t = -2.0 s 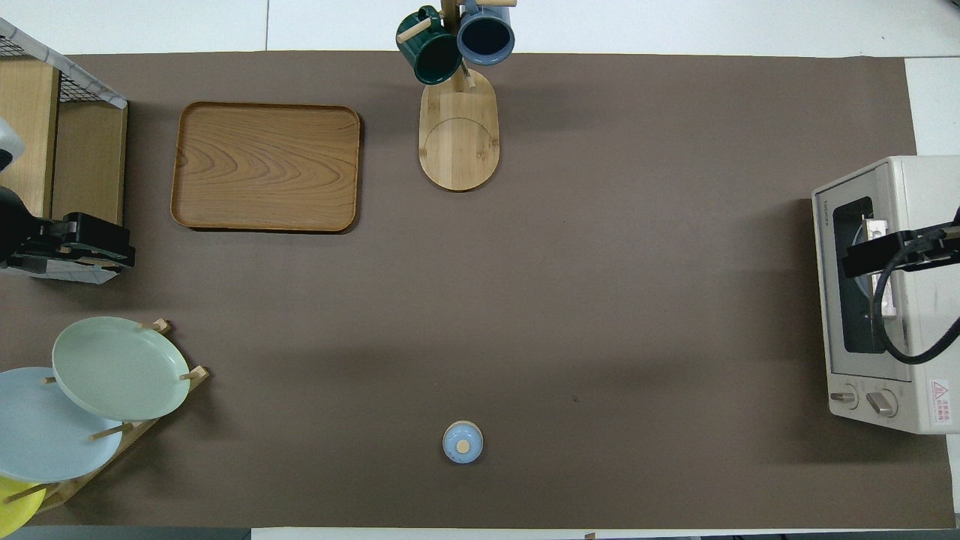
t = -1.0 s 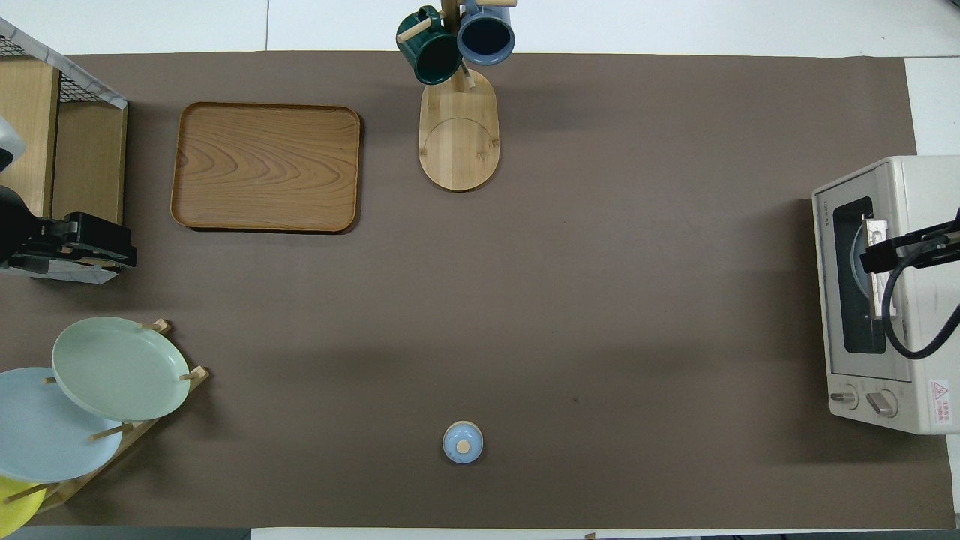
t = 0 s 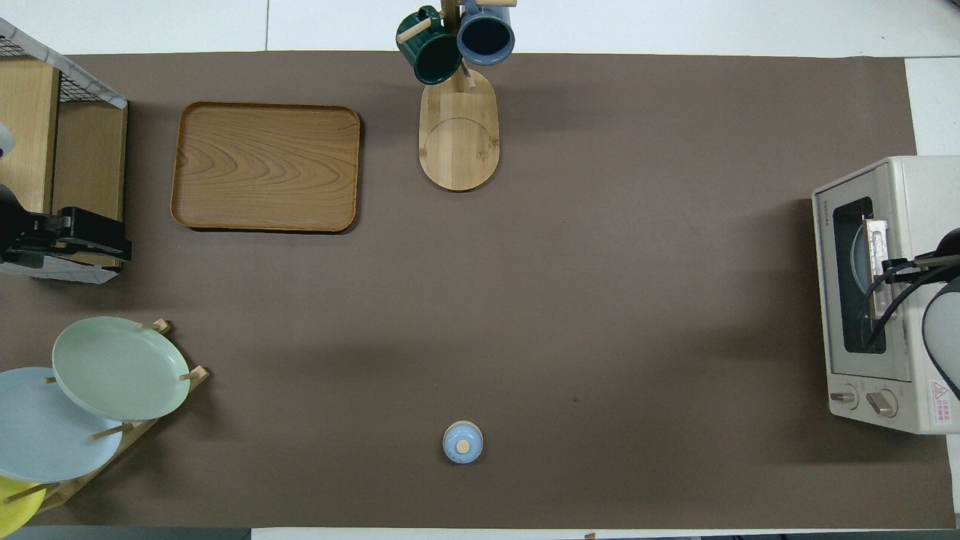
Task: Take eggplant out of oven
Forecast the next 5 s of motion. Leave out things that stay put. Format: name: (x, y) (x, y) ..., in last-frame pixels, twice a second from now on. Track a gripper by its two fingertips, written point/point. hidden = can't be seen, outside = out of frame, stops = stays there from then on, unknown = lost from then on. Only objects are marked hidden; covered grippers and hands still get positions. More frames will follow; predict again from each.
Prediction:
toaster oven door: (861, 272) (861, 272) (860, 272) (858, 272) (835, 273) (805, 276) (787, 279) (778, 281) stops
robot's left gripper: (121, 249)/(37, 256) (120, 245)/(36, 252) (120, 244)/(36, 252) (118, 245)/(45, 252) (90, 250)/(88, 251) (102, 249)/(77, 251) (126, 241)/(43, 249) (125, 240)/(47, 247) (98, 245)/(92, 246) (100, 245)/(93, 246) (125, 238)/(53, 245)
robot's right gripper: (900, 275)/(899, 275) (896, 272)/(895, 272) (894, 272)/(893, 272) (884, 274)/(884, 274) (852, 273)/(852, 273) (756, 266)/(755, 266) (726, 268)/(725, 268) (722, 269)/(722, 269) (700, 264)/(700, 264) (810, 271)/(774, 273) (808, 277)/(767, 282)

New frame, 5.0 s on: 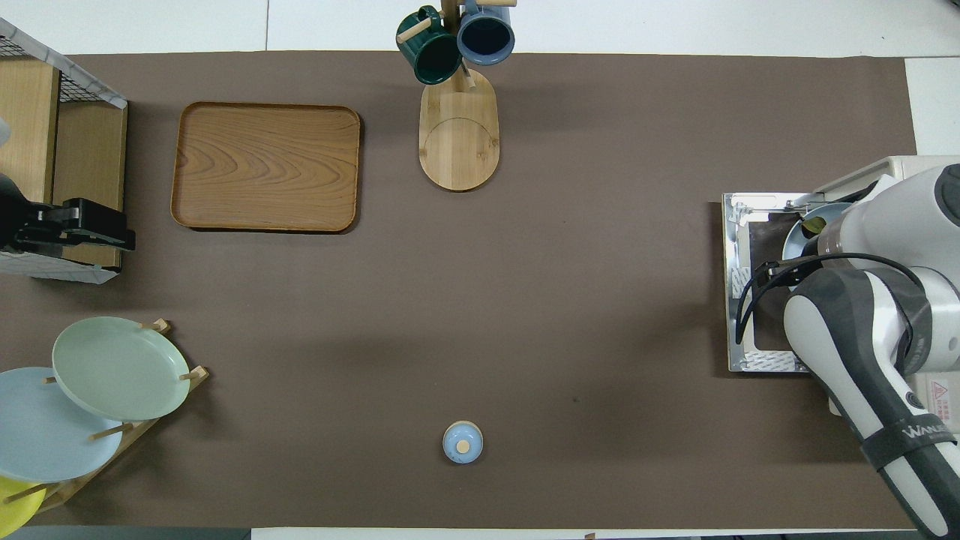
light blue plate: (838, 258) (838, 258) (838, 258) (820, 256) (741, 260) (640, 268) (566, 283) (492, 298) (475, 301) stops
dark purple eggplant: (840, 256) (840, 256) (840, 256) (824, 253) (738, 264) (636, 274) (564, 285) (492, 296) stops
robot's left gripper: (124, 239)/(58, 245) (131, 232)/(50, 241) (141, 231)/(63, 240) (184, 261)/(115, 270) (192, 265)/(125, 274) (192, 263)/(125, 273) (192, 258)/(126, 268) (194, 253)/(128, 264) (197, 250)/(132, 262) (243, 257)/(178, 264) (425, 262)/(365, 275)
robot's right gripper: (809, 276)/(767, 281) (800, 281)/(772, 286) (797, 282)/(780, 287) (771, 277)/(769, 277) (686, 286)/(684, 287) (579, 293)/(577, 294) (459, 310)/(457, 310) (433, 313)/(432, 313) (433, 301)/(408, 304) (572, 246)/(569, 246) (693, 258)/(693, 258)

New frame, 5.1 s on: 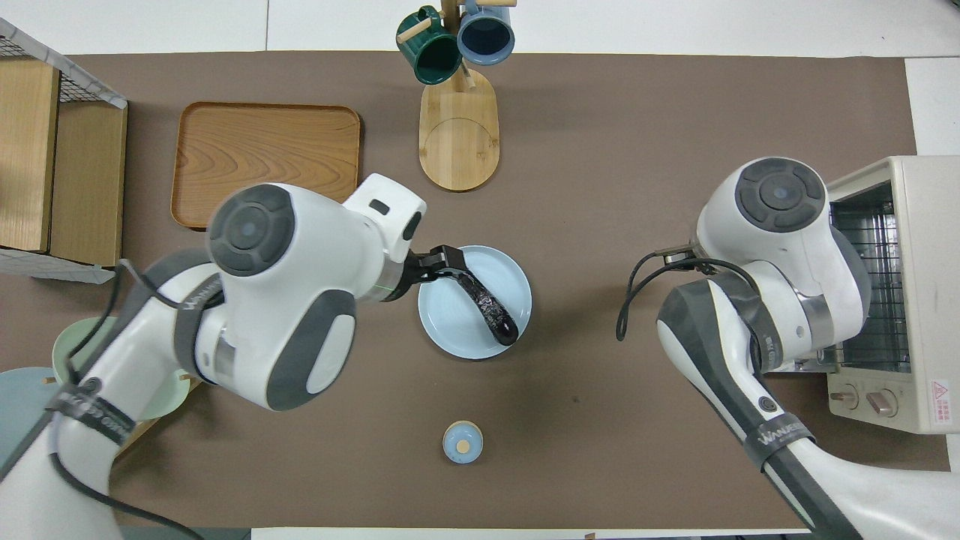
toaster oven door: (777, 282) (777, 282) (777, 282) (777, 282) (781, 281) (817, 275) (861, 272) stops
dark purple eggplant: (489, 300) (489, 300) (489, 300) (489, 300) (489, 300) (457, 269) (343, 202) (275, 166) (264, 149) (270, 147) (273, 151)
robot's left gripper: (449, 267)/(391, 283) (504, 279)/(458, 313) (505, 290)/(468, 329) (498, 289)/(463, 324) (489, 297)/(475, 310) (484, 275)/(470, 289) (341, 189)/(323, 200) (272, 152)/(254, 158) (275, 147)/(257, 151) (282, 145)/(250, 153) (255, 119)/(201, 132)
robot's right gripper: (703, 262)/(702, 262) (715, 270)/(714, 270) (709, 277)/(708, 277) (718, 275)/(717, 275) (723, 273)/(723, 274) (795, 264)/(794, 265) (883, 262)/(882, 262) (879, 266)/(879, 267) (880, 254)/(866, 258) (879, 239)/(813, 258) (903, 235)/(825, 254)

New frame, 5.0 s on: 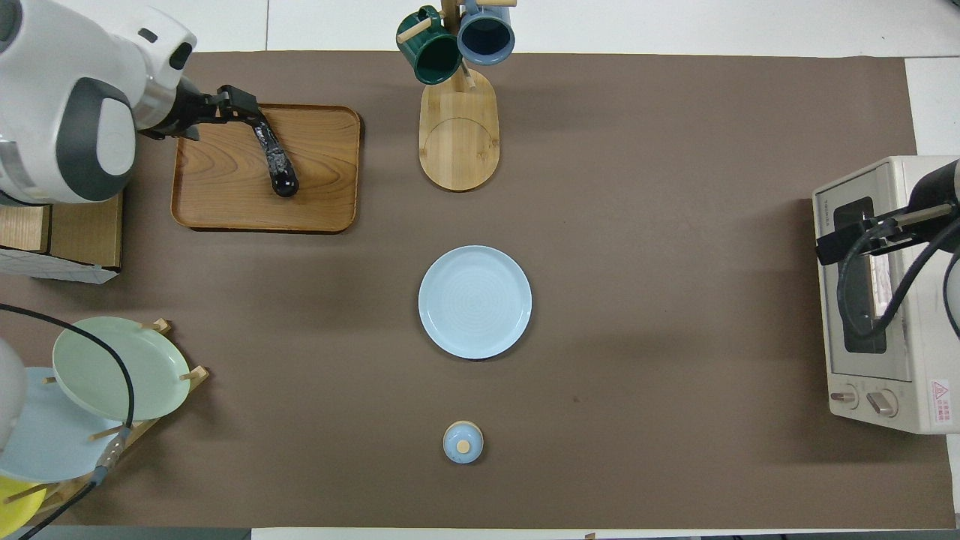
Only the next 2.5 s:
robot's left gripper: (252, 118)/(198, 131) (162, 152)/(89, 167) (149, 251)/(69, 261) (141, 256)/(56, 265) (133, 265)/(47, 275) (132, 259)/(47, 269)
robot's right gripper: (904, 235)/(825, 254) (910, 229)/(830, 248) (915, 229)/(835, 247) (921, 235)/(841, 252) (926, 236)/(845, 251) (940, 240)/(857, 248)

